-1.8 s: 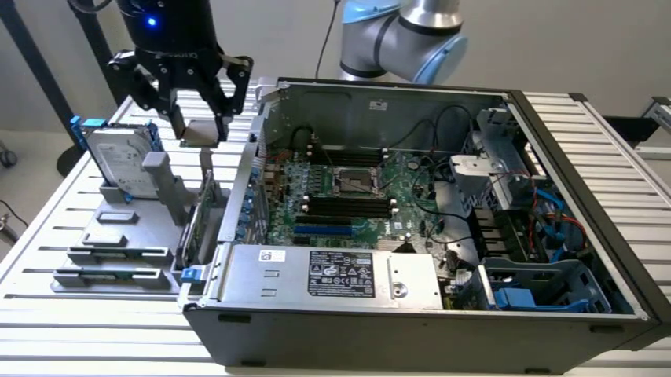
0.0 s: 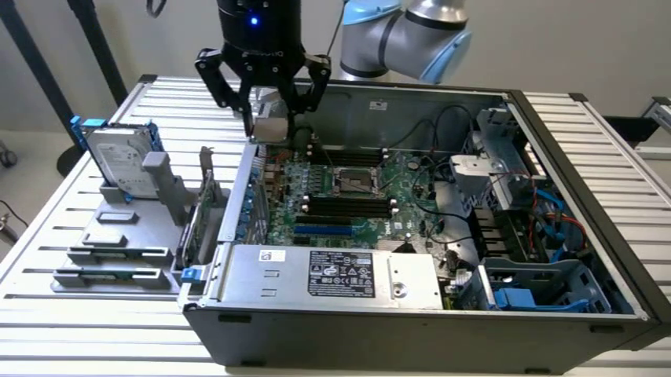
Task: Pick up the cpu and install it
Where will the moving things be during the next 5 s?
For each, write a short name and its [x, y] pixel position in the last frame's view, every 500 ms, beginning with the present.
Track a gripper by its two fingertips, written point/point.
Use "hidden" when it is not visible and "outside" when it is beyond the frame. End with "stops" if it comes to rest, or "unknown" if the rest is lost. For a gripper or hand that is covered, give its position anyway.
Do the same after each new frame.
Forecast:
square silver CPU: [269, 130] [286, 128] [301, 126] [316, 125] [327, 124] [340, 124] [354, 125] [358, 128] [360, 131] stops
gripper: [291, 134]/[255, 132] [306, 131]/[271, 130] [320, 130]/[287, 129] [333, 129]/[301, 127] [345, 128]/[314, 126] [356, 127]/[326, 125] [368, 127]/[339, 126] [375, 132]/[347, 131] [377, 137]/[349, 135] stops

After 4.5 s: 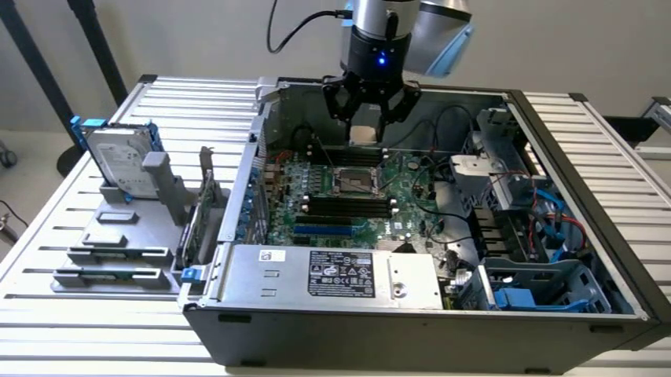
square silver CPU: [363, 135] [362, 135] [362, 135] [361, 135] [361, 135] [360, 136] [359, 138] [358, 139] [358, 142] stops
gripper: [376, 139]/[348, 138] [376, 139]/[348, 138] [375, 139]/[348, 138] [375, 139]/[347, 138] [374, 139]/[346, 138] [374, 141]/[346, 138] [373, 143]/[346, 138] [372, 145]/[345, 139] [371, 148]/[345, 141] [370, 151]/[345, 142] [369, 154]/[345, 143]

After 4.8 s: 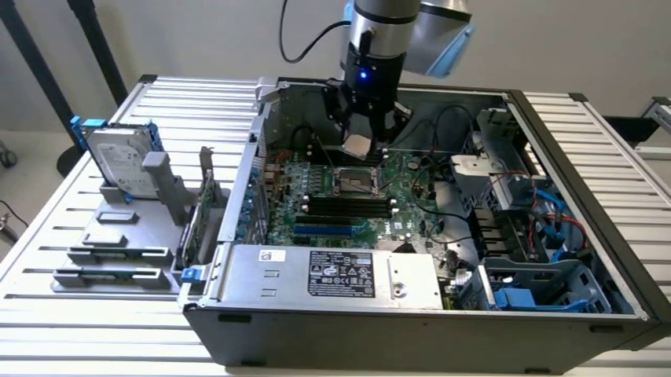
square silver CPU: [356, 147] [356, 148] [356, 150] [356, 152] [356, 153] [356, 155] [356, 157] stops
gripper: [370, 153]/[345, 143] [369, 156]/[345, 144] [367, 159]/[346, 146] [367, 161]/[347, 147] [366, 163]/[348, 148] [366, 165]/[349, 149] [365, 166]/[351, 150] [365, 168]/[352, 151] [364, 170]/[354, 152] stops

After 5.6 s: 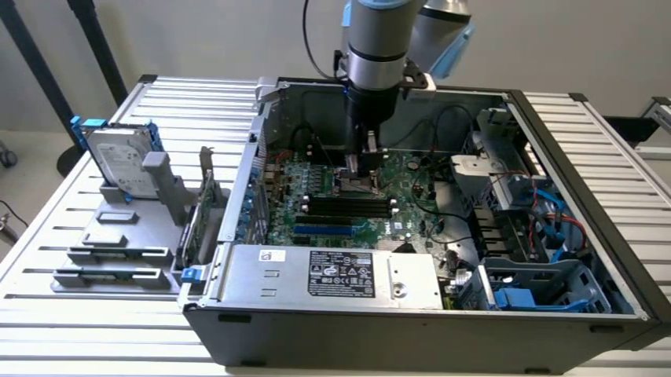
square silver CPU: [358, 163] [357, 165] [357, 167] [357, 169] [356, 171] [356, 173] stops
gripper: [362, 175]/[359, 156] [362, 177]/[360, 158] [359, 180]/[359, 161] [355, 180]/[355, 162] [355, 182]/[355, 163] [355, 183]/[355, 165] stops

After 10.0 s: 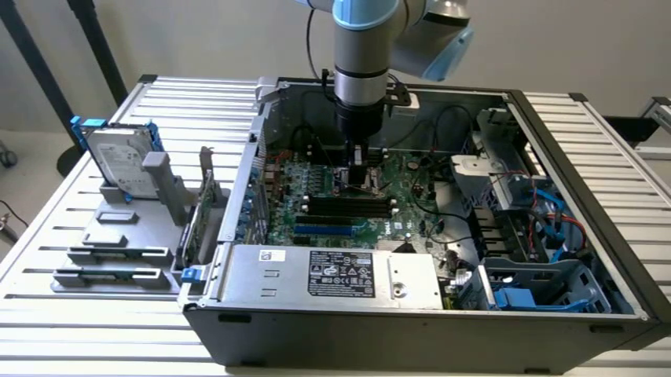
gripper: [355, 190]/[354, 173] [355, 190]/[354, 173] [355, 190]/[354, 173] [355, 191]/[354, 171] [355, 191]/[354, 171] [355, 188]/[355, 168] [352, 184]/[351, 164] [341, 178]/[341, 167] [334, 172]/[334, 170] stops

